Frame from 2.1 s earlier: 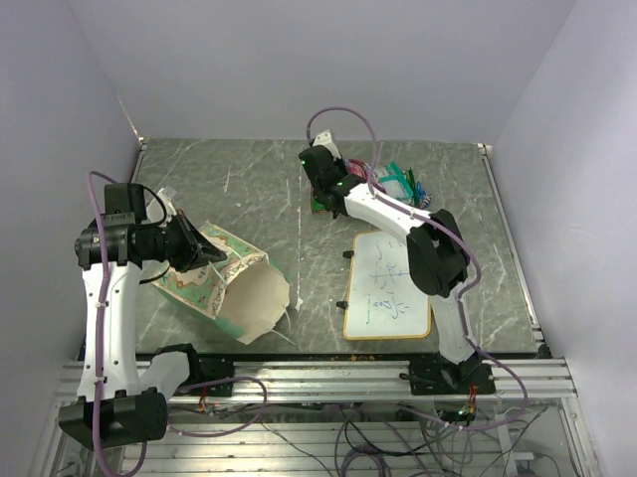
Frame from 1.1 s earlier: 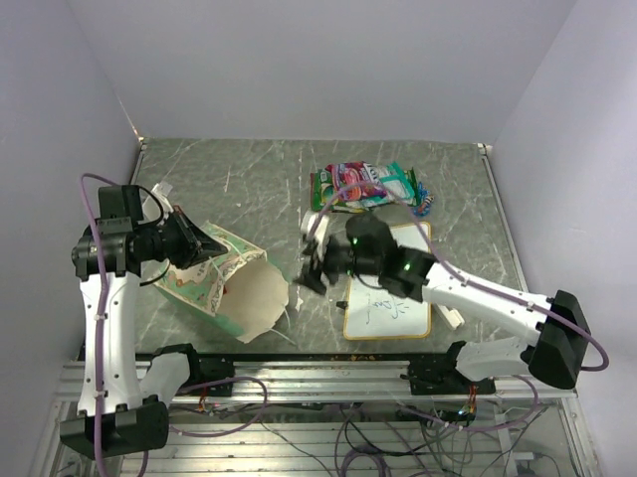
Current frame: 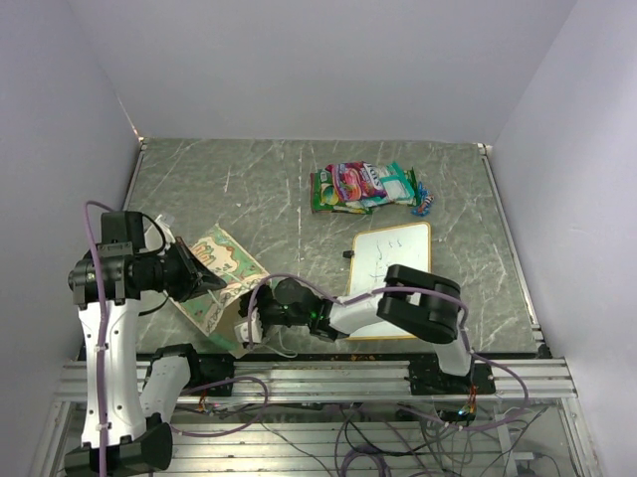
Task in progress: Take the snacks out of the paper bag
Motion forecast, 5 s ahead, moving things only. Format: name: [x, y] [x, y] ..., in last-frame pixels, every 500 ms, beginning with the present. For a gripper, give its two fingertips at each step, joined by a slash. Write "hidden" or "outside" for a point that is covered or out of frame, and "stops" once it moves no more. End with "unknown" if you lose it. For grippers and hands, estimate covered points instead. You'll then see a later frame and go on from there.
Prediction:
green printed paper bag: [223, 288] [213, 282] [210, 276] [210, 275] [208, 274] [194, 291] [187, 301] [210, 286] [213, 302] [220, 287] [229, 266]
robot's left gripper: [225, 282]/[225, 282] [229, 284]/[229, 284] [231, 269]/[231, 269] [235, 255]/[235, 255] [237, 254]/[237, 254] [238, 253]/[238, 253] [235, 232]/[235, 232] [272, 209]/[272, 209] [252, 256]/[252, 256] [255, 207]/[255, 207] [270, 187]/[270, 187]
robot's right gripper: [238, 312]/[233, 292] [229, 296]/[221, 280] [250, 301]/[247, 281] [238, 295]/[242, 282] [213, 288]/[217, 278] [204, 295]/[212, 272] [209, 302]/[217, 276] [236, 283]/[247, 259] [224, 306]/[234, 278] [237, 285]/[248, 259] [249, 266]/[262, 238]

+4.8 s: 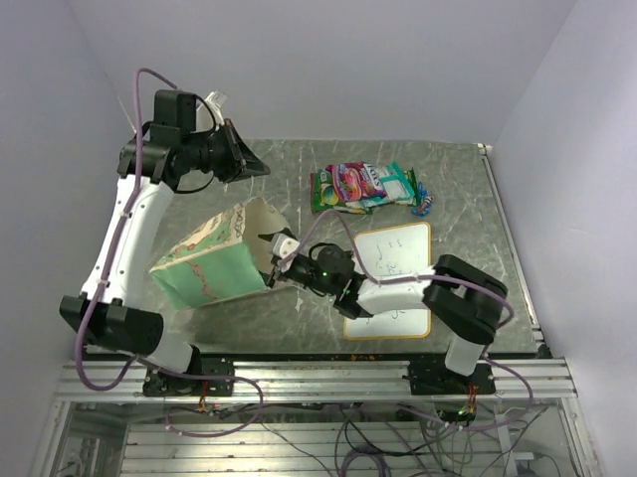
green printed paper bag: [223, 257] [241, 285] [238, 290] [236, 290] [240, 292] [237, 287] [220, 275] [211, 267] [217, 270] [222, 274] [216, 273]
robot's left gripper: [270, 171]/[270, 171] [252, 255]/[252, 255] [228, 234]/[228, 234] [236, 255]/[236, 255] [248, 252]/[248, 252] [258, 237]/[258, 237] [267, 227]/[267, 227] [254, 253]/[254, 253] [233, 274]/[233, 274] [238, 261]/[238, 261] [248, 258]/[248, 258]
robot's right gripper: [244, 265]/[257, 237] [265, 290]/[275, 262] [259, 310]/[262, 288] [252, 315]/[255, 292] [258, 301]/[255, 279] [246, 300]/[245, 277] [217, 290]/[219, 260] [220, 262]/[221, 257] [251, 272]/[252, 271] [242, 293]/[244, 281] [223, 284]/[224, 269]

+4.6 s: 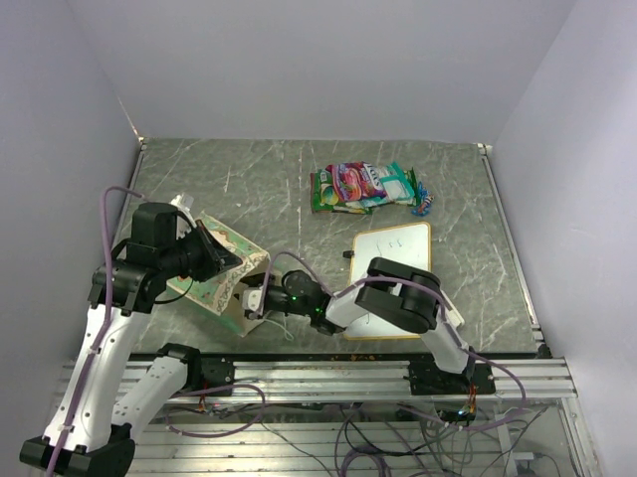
green printed paper bag: [221, 273] [214, 273] [207, 272] [197, 271] [200, 276] [220, 268] [219, 261] [205, 245] [196, 217] [229, 262] [234, 266]
robot's left gripper: [241, 260]/[241, 260] [252, 254]/[252, 254] [259, 251]/[259, 251] [266, 236]/[266, 236] [259, 246]/[259, 246] [242, 245]/[242, 245] [242, 236]/[242, 236] [248, 196]/[248, 196] [242, 194]/[242, 194] [242, 248]/[242, 248] [246, 267]/[246, 267]
robot's right gripper: [235, 294]/[236, 279] [222, 284]/[222, 270] [212, 276]/[214, 257] [201, 275]/[204, 255] [198, 262]/[199, 257] [245, 256]/[245, 255] [254, 279]/[255, 274] [238, 285]/[241, 277] [199, 235]/[206, 224] [236, 273]/[243, 258] [240, 299]/[243, 269]

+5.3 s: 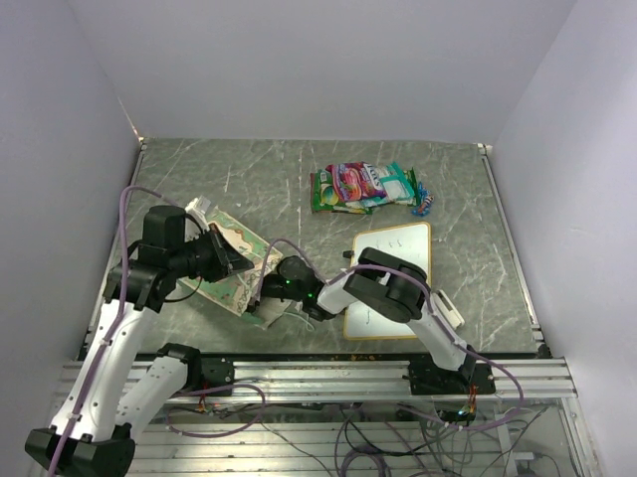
green printed paper bag: [233, 268] [226, 270] [227, 263] [229, 266] [233, 267] [230, 265] [243, 238] [270, 245] [267, 256] stops
small red snack packet: hidden hidden hidden [256, 281] [260, 282] [281, 292] [342, 191] [372, 134] [370, 134] [367, 139] [386, 148]
robot's left gripper: [253, 264]/[253, 264] [253, 263]/[253, 263] [248, 262]/[248, 262] [244, 262]/[244, 262] [247, 255]/[247, 255] [248, 235]/[248, 235] [255, 183]/[255, 183] [227, 185]/[227, 185] [223, 222]/[226, 220] [196, 249]/[222, 226] [164, 242]/[195, 218]
robot's right gripper: [230, 292]/[231, 264] [219, 297]/[224, 267] [230, 277]/[233, 270] [255, 288]/[256, 287] [262, 295]/[262, 294] [288, 311]/[288, 309] [340, 225]/[341, 223] [369, 153]/[370, 152] [364, 156]/[366, 155] [363, 161]/[365, 160] [382, 165]/[383, 164]

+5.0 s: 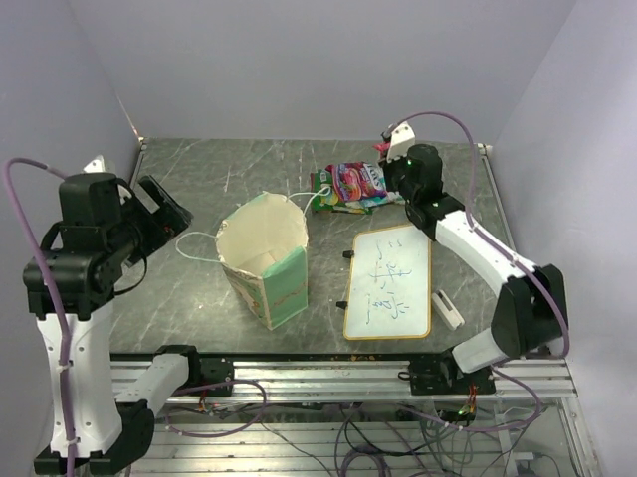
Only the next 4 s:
small red snack packet: [388, 149] hidden hidden [392, 181] stops
robot's left gripper: [156, 238]/[189, 214] [131, 217]/[169, 196] [131, 216]/[169, 196] [133, 221]/[171, 201] [134, 224]/[171, 204] [132, 225]/[170, 205] [157, 186]/[191, 170] [159, 155]/[193, 148] [160, 154]/[193, 148]
robot's right gripper: [385, 165]/[387, 165] [396, 159]/[397, 159] [388, 174]/[389, 174] [383, 179]/[384, 179] [379, 180]/[386, 181] [360, 168]/[394, 168] [381, 175]/[421, 171] [467, 180]/[510, 180] [467, 173]/[511, 177]

